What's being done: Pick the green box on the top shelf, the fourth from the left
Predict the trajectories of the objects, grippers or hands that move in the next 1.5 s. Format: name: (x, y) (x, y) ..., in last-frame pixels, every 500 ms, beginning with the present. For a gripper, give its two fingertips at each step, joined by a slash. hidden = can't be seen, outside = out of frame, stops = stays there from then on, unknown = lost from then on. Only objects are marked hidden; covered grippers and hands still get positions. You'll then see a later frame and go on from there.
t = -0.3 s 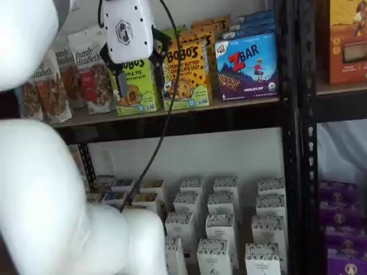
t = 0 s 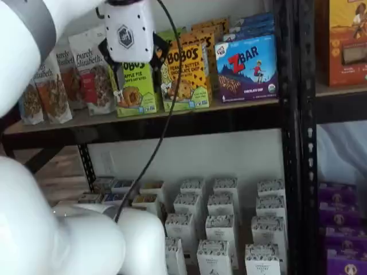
robot gripper: (120, 91)/(158, 87) (119, 88)/(157, 84) (120, 82)/(155, 80) (118, 73)/(152, 71)

